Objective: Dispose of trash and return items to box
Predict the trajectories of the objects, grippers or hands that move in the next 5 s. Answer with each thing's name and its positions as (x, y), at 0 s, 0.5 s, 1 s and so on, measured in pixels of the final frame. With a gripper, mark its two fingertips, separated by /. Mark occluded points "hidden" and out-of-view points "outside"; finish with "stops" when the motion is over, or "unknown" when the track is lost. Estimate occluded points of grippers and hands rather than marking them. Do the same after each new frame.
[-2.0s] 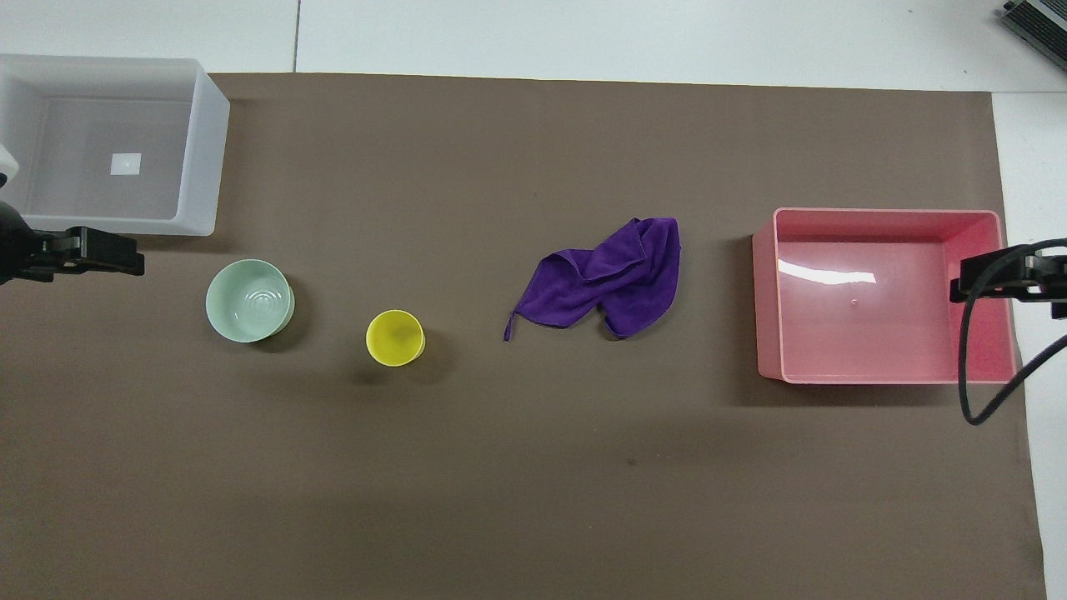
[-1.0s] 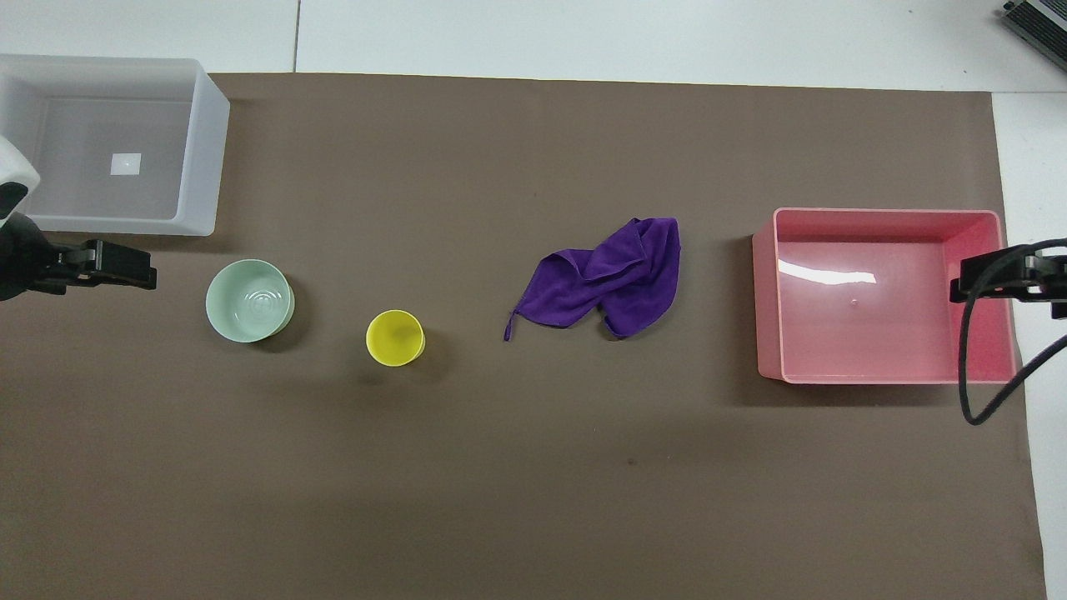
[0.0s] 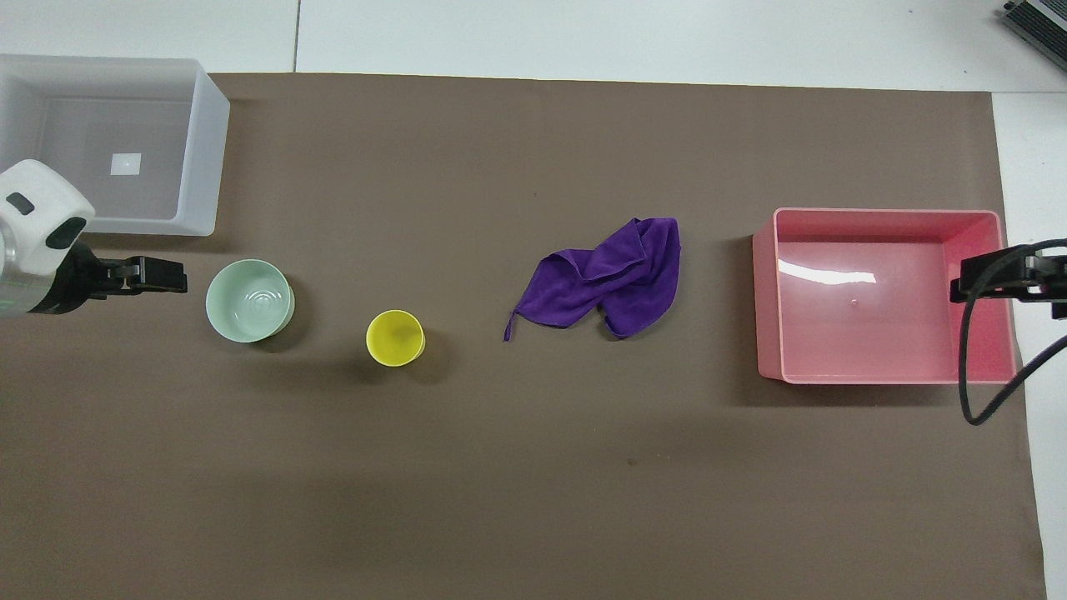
pale green bowl: (250, 302) (250, 302) (250, 302) (250, 302) (257, 300) (223, 257) (147, 187) (109, 136) (111, 125) (125, 136) (132, 150)
robot's left gripper: (178, 281)/(103, 288) (221, 311)/(156, 317) (242, 307)/(181, 313) (252, 309)/(204, 313) (229, 302)/(226, 302) (192, 261)/(190, 261) (102, 187)/(99, 187) (59, 132)/(57, 132) (76, 130)/(73, 131) (91, 142)/(88, 143) (98, 153)/(96, 153)
robot's right gripper: (1055, 307)/(959, 292) (1055, 307)/(959, 292) (1055, 307)/(959, 292) (1055, 307)/(959, 292) (1055, 307)/(959, 292) (1058, 324)/(962, 309) (943, 274)/(859, 270) (764, 233)/(696, 228) (691, 239)/(631, 239) (664, 248)/(608, 250) (641, 252)/(608, 254)

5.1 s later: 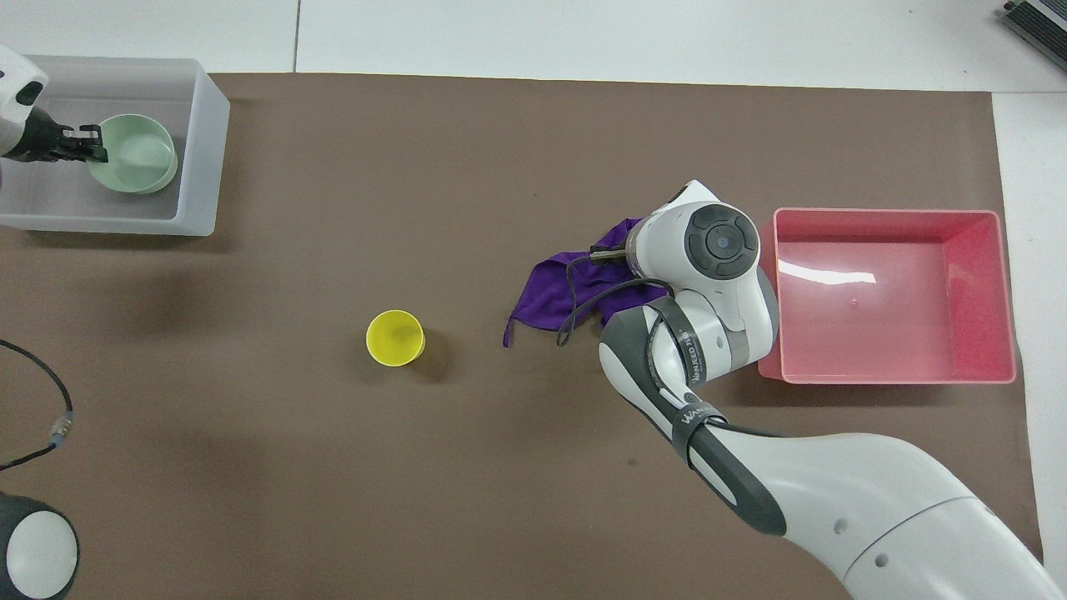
yellow cup: (395, 338) (395, 338) (395, 338) (395, 338) (395, 338) (395, 338) (395, 338) (393, 335) (376, 303) (318, 227) (218, 157)
purple cloth: (602, 280) (618, 283) (676, 288) (773, 282) (886, 270) (920, 277) (875, 306) (852, 316) stops
robot's left gripper: (98, 153)/(92, 154) (101, 127)/(41, 134) (146, 140)/(77, 140) (286, 224)/(220, 222) (363, 282)/(301, 279) (388, 328)/(327, 323) (390, 324)/(334, 322) (380, 330)/(367, 330) (369, 312)/(367, 312) (302, 225)/(299, 225) (195, 159)/(192, 160)
robot's right gripper: (633, 253)/(612, 255) (633, 257)/(629, 257) (679, 257)/(674, 257) (791, 250)/(785, 250) (946, 233)/(941, 233) (947, 237)/(942, 237) (894, 282)/(890, 282) (875, 292)/(852, 292) (911, 277)/(848, 274) (965, 263)/(891, 259) (930, 279)/(851, 274)

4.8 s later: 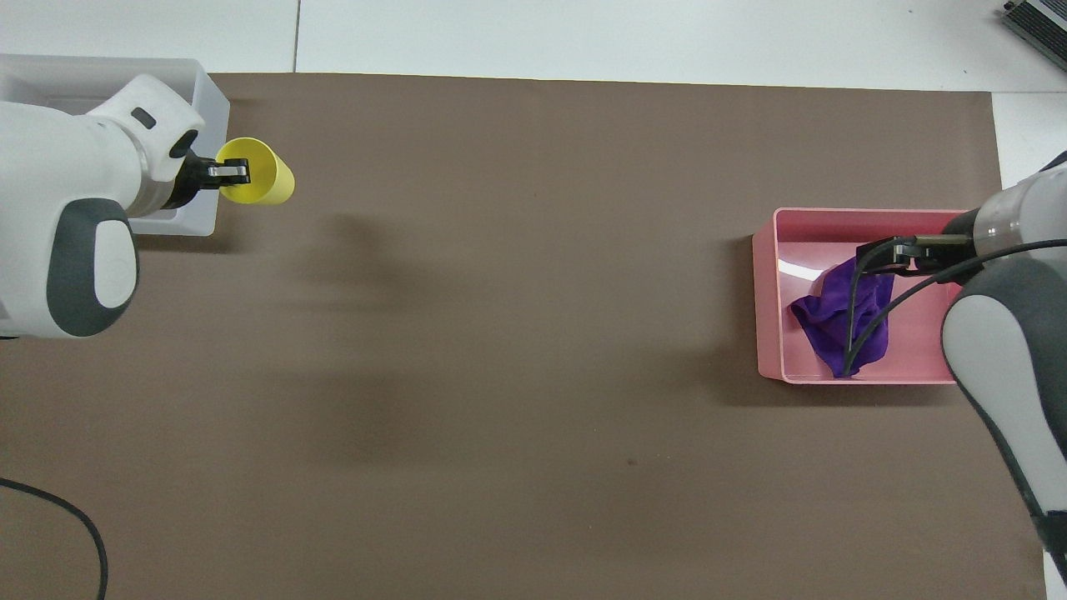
yellow cup: (255, 172) (158, 131) (121, 116) (101, 125) (110, 141) (125, 155) stops
robot's left gripper: (232, 174)/(229, 174) (125, 133)/(122, 133) (97, 120)/(95, 120) (70, 132)/(68, 133) (86, 146)/(83, 147) (102, 159)/(99, 160) (109, 149)/(69, 158) (97, 134)/(28, 134) (166, 173)/(91, 164) (217, 220)/(137, 212) (176, 226)/(88, 219)
robot's right gripper: (936, 274)/(859, 269) (996, 289)/(907, 283) (1064, 304)/(967, 295) outside/(975, 304) stops

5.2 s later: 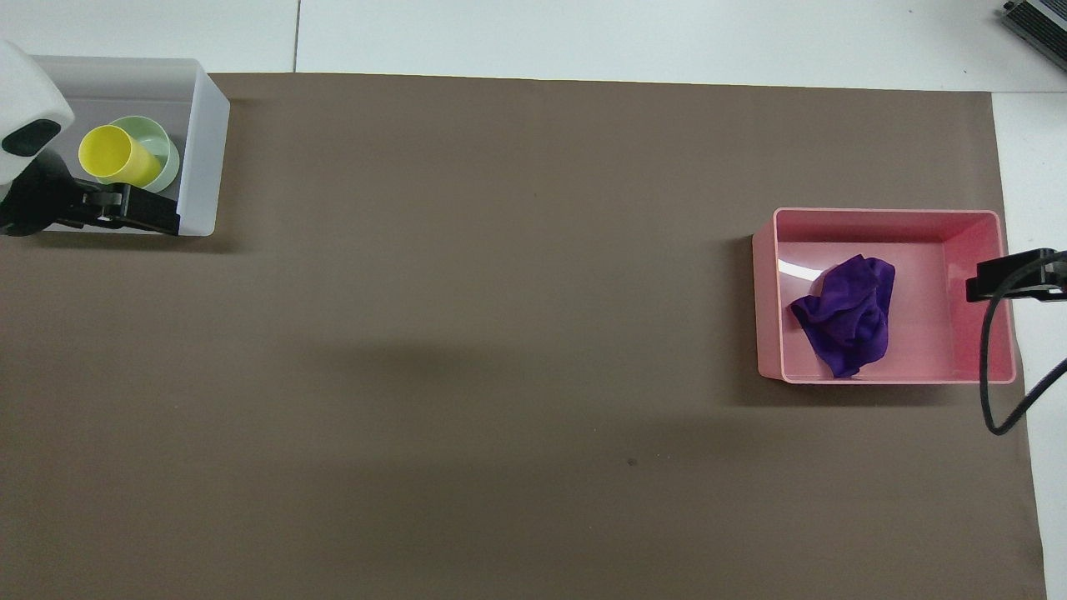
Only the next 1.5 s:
robot's left gripper: (167, 223)/(78, 216) (118, 223)/(24, 213) (112, 268)/(17, 257) (128, 284)/(34, 273)

